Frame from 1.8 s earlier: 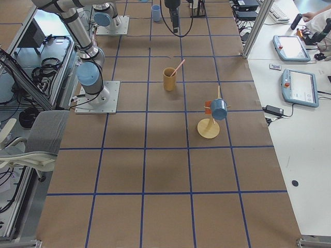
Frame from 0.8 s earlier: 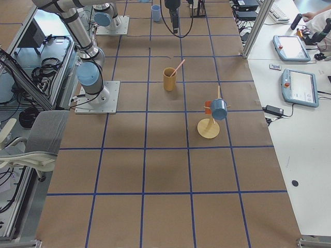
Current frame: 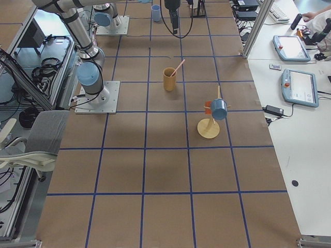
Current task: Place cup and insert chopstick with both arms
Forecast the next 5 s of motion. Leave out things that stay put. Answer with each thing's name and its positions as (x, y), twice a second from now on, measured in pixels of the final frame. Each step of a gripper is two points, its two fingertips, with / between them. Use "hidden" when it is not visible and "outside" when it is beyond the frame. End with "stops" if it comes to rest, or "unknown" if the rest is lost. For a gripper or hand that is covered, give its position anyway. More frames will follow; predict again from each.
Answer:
light blue cup: (156, 13) (156, 13) (156, 13) (156, 13) (156, 13) (156, 13) (158, 13) (161, 12) (164, 11) (168, 24) (172, 38)
pink chopstick: (176, 70) (176, 70) (176, 70) (176, 70) (176, 70) (176, 70) (176, 70) (176, 71) (175, 71) (177, 64) (178, 57)
left gripper: outside outside outside outside outside (156, 14)/(157, 10) (158, 13)/(159, 9) (161, 12)/(162, 9) (164, 11)/(165, 8) (168, 24)/(169, 21) (174, 38)/(173, 35)
right gripper: (175, 34)/(175, 32) (175, 34)/(175, 32) (180, 41)/(180, 38) (183, 49)/(182, 46) (183, 59)/(181, 56) (183, 68)/(180, 66) (182, 68)/(180, 66) (181, 67)/(179, 65) (180, 66)/(179, 65) (181, 58)/(180, 56) (183, 48)/(182, 47)

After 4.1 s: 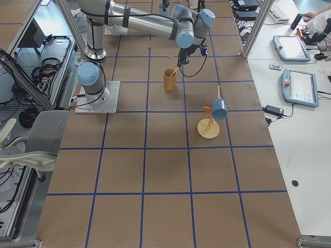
light blue cup: (164, 11) (168, 25) (172, 40) (175, 49) stops
pink chopstick: (175, 71) (177, 63) (179, 56) (181, 49) (183, 46) (185, 43) (184, 39) (183, 36) (181, 35) (178, 40) (180, 42)
left gripper: (164, 11)/(165, 8) (169, 26)/(169, 22) (174, 40)/(174, 37) (177, 49)/(177, 45) (180, 45)/(178, 40) (183, 34)/(178, 26) outside outside outside outside outside
right gripper: (180, 66)/(179, 65) (181, 57)/(180, 55) (183, 47)/(182, 46) (185, 39)/(184, 37) (187, 35)/(186, 33) (189, 31)/(188, 30) (187, 28)/(185, 27) (185, 25)/(184, 24) (183, 23)/(182, 22) (179, 30)/(178, 28) (180, 32)/(179, 30)

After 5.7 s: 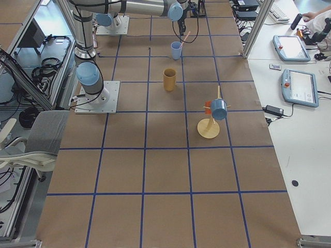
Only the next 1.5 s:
right gripper: (182, 36)/(182, 33) (190, 33)/(189, 30) (187, 36)/(187, 33) (183, 39)/(183, 36)

